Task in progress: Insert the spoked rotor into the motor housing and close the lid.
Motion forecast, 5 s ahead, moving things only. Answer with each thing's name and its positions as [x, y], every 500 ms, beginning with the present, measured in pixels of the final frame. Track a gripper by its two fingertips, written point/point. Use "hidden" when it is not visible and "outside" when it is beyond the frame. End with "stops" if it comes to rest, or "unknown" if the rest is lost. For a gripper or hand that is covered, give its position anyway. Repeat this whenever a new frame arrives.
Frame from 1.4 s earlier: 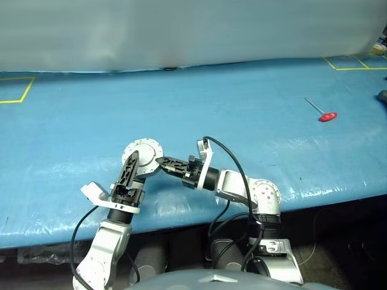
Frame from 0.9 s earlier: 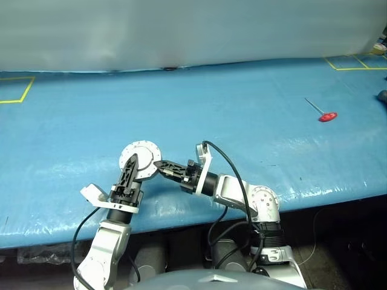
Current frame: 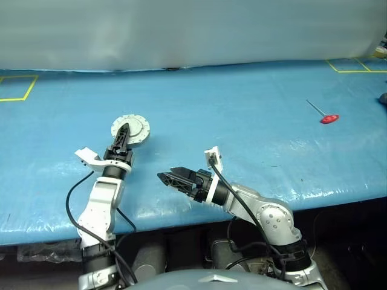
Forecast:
round silver motor housing: [131, 130] [129, 121] [133, 120] [132, 121] [116, 119] [89, 118] [108, 117] [128, 117] [139, 118] [136, 121] [135, 124]
left gripper: [128, 123]/[129, 135] [127, 112]/[128, 124] [130, 111]/[131, 123] [130, 112]/[131, 124] [113, 110]/[115, 122] [85, 110]/[87, 122] [105, 109]/[107, 121] [125, 108]/[126, 120] [136, 109]/[137, 122] [135, 109]/[133, 126] [133, 120]/[128, 136]
right gripper: [157, 174]/[170, 169] [166, 169]/[184, 155] [169, 170]/[188, 154] [169, 171]/[188, 156] [167, 173]/[186, 157] [165, 175]/[185, 158] [166, 176]/[185, 160] stops

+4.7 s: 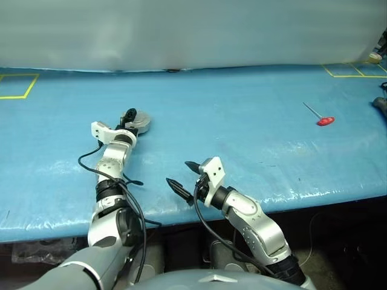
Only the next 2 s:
left gripper: [134, 109]/[131, 127] [132, 127]/[126, 142] [128, 148]/[115, 159] [127, 158]/[105, 162] [125, 165]/[94, 163]
right gripper: [166, 178]/[184, 162] [167, 177]/[185, 162] [172, 173]/[190, 158] [185, 165]/[204, 152] [195, 159]/[215, 148]

